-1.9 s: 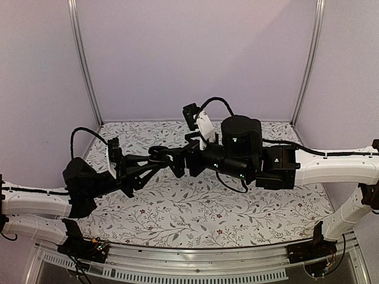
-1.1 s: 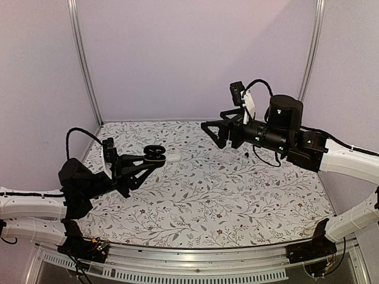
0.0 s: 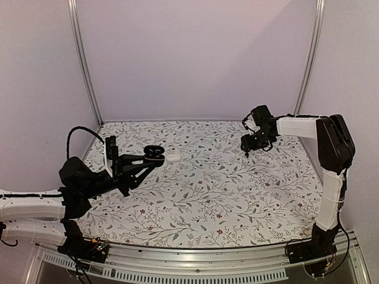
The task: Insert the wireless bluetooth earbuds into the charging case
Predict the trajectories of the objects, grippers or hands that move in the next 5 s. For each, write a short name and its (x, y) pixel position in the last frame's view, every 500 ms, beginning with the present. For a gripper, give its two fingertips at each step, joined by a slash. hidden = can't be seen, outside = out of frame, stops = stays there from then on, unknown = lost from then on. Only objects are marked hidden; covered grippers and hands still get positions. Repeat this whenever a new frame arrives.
black charging case: (154, 154) (154, 155) (155, 155) (154, 157) (152, 161) (152, 169) (153, 187) (148, 200) (149, 204) (151, 207) (153, 208)
black earbud: (247, 155) (247, 155) (247, 155) (242, 161) (228, 179) (216, 190) (210, 196) stops
robot's left gripper: (152, 158)/(154, 163) (152, 158)/(153, 163) (153, 158)/(154, 164) (153, 159)/(154, 164) (151, 164)/(152, 169) (149, 171)/(150, 177) (151, 189)/(151, 196) (147, 201)/(146, 209) (148, 207)/(147, 215) (151, 209)/(149, 218) (152, 209)/(151, 217)
robot's right gripper: (243, 148)/(253, 145) (247, 155)/(255, 153) (246, 154)/(252, 152) (245, 155)/(248, 154) (230, 177)/(231, 176) (219, 197)/(222, 195) (212, 193)/(218, 188) (213, 191)/(219, 186) (212, 189)/(217, 184) (209, 192)/(214, 188) (208, 195)/(212, 190)

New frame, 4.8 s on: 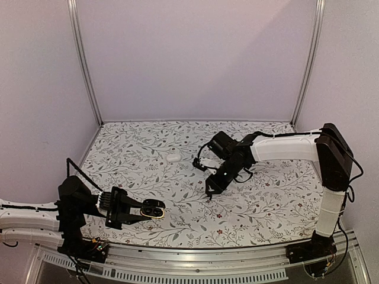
black charging case: (153, 209) (154, 207) (154, 207) (154, 206) (154, 203) (156, 195) (156, 183) (150, 171) (149, 170) stops
black earbud: (210, 196) (210, 196) (210, 196) (209, 195) (209, 193) (205, 170) (202, 144) (208, 135) stops
robot's left gripper: (151, 209)/(150, 217) (152, 207)/(151, 216) (152, 206)/(152, 215) (152, 206)/(152, 215) (153, 205)/(152, 213) (154, 199)/(154, 207) (154, 184)/(155, 190) (149, 174)/(150, 180) (147, 172)/(149, 178) stops
robot's right gripper: (207, 193)/(212, 188) (209, 197)/(213, 193) (210, 197)/(212, 194) (209, 196)/(211, 193) (208, 193)/(210, 192) (205, 167)/(207, 165) (201, 145)/(205, 140) (217, 141)/(224, 137) (211, 130)/(219, 127) (207, 133)/(215, 130) (209, 133)/(215, 130)

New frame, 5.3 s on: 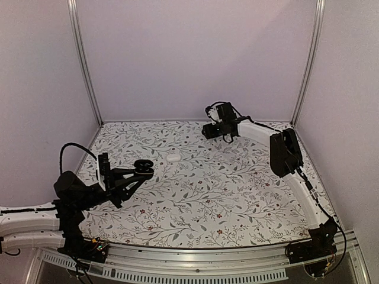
black charging case: (144, 169) (140, 167) (138, 168) (136, 168) (135, 167) (135, 168) (135, 168) (136, 169) stops
black earbud: hidden (208, 135) (208, 135) (204, 137) (202, 138) (200, 139) (198, 143) (202, 161) (206, 180) (208, 188) (208, 188)
robot's left gripper: (142, 171)/(144, 177) (138, 171)/(140, 176) (137, 171)/(139, 177) (134, 171)/(135, 176) (134, 171)/(135, 176) (134, 171)/(136, 177) (135, 172)/(136, 177) (136, 173)/(138, 178) stops
robot's right gripper: (204, 132)/(214, 129) (212, 125)/(222, 129) (205, 127)/(213, 131) (201, 132)/(207, 135) (199, 136)/(203, 137) (200, 137)/(202, 137) (197, 141)/(198, 141) (199, 154)/(200, 153) (205, 182)/(206, 181) (215, 177)/(220, 174) (206, 182)/(212, 178)

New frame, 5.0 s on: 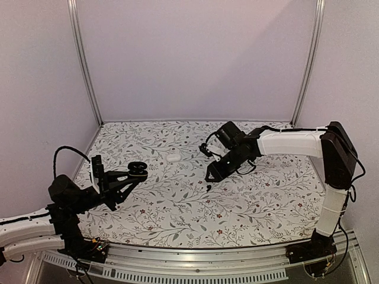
black charging case: (137, 170) (137, 170) (137, 170) (138, 171) (138, 171) (141, 175) (145, 180) (147, 186) (149, 183) (149, 180) (149, 179)
black earbud: (208, 188) (208, 188) (208, 188) (208, 189) (208, 190) (200, 177) (189, 159) (172, 171) hidden hidden hidden
robot's left gripper: (137, 174)/(138, 179) (136, 174)/(138, 179) (136, 174)/(138, 179) (136, 174)/(138, 179) (137, 174)/(138, 179) (139, 175)/(141, 181) (143, 182)/(144, 188) (146, 191)/(146, 198) (148, 186)/(148, 193) (147, 182)/(148, 189) (147, 182)/(148, 188)
robot's right gripper: (206, 181)/(212, 177) (207, 187)/(212, 184) (207, 189)/(211, 186) (207, 188)/(210, 186) (207, 190)/(209, 188) (205, 178)/(207, 177) (191, 156)/(192, 153) (167, 172)/(168, 168) (160, 171)/(161, 167) (157, 177)/(158, 174) (156, 176)/(157, 173)

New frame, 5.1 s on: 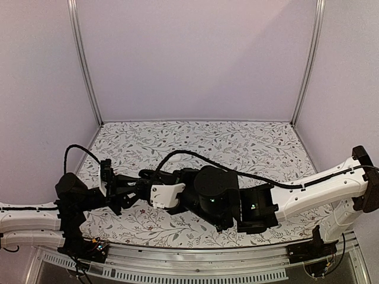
black charging case: (149, 179) (149, 179) (149, 179) (149, 179) (149, 179) (148, 175) (136, 163) stops
black earbud: hidden hidden hidden hidden hidden (175, 243) (187, 278) (188, 280) hidden hidden hidden
robot's left gripper: (147, 182)/(148, 188) (147, 182)/(148, 188) (147, 182)/(148, 188) (147, 182)/(147, 189) (147, 182)/(147, 188) (146, 179)/(147, 185) (135, 165)/(137, 169) (135, 168)/(138, 171) stops
robot's right gripper: (156, 177)/(156, 174) (154, 180)/(155, 176) (153, 181)/(154, 177) (151, 183)/(152, 180) (146, 187)/(148, 178) (147, 186)/(150, 174) (179, 215)/(182, 197) (187, 279)/(184, 265) outside/(182, 277) (185, 281)/(183, 273) (183, 272)/(183, 268)

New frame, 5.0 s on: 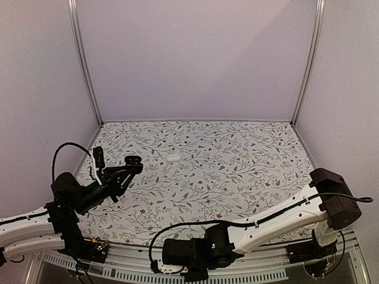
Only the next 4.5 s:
black charging case: (134, 164) (133, 162) (131, 161) (128, 160) (127, 159) (131, 161) (134, 163) (133, 163) (132, 159) (132, 159)
robot's right gripper: (183, 269)/(183, 265) (202, 209)/(203, 206) (217, 217)/(220, 213) (218, 221)/(222, 215) (219, 219)/(221, 216) (198, 179)/(200, 176) (171, 132)/(173, 130) (152, 141)/(153, 137) (143, 155)/(145, 151) (141, 156)/(142, 152)

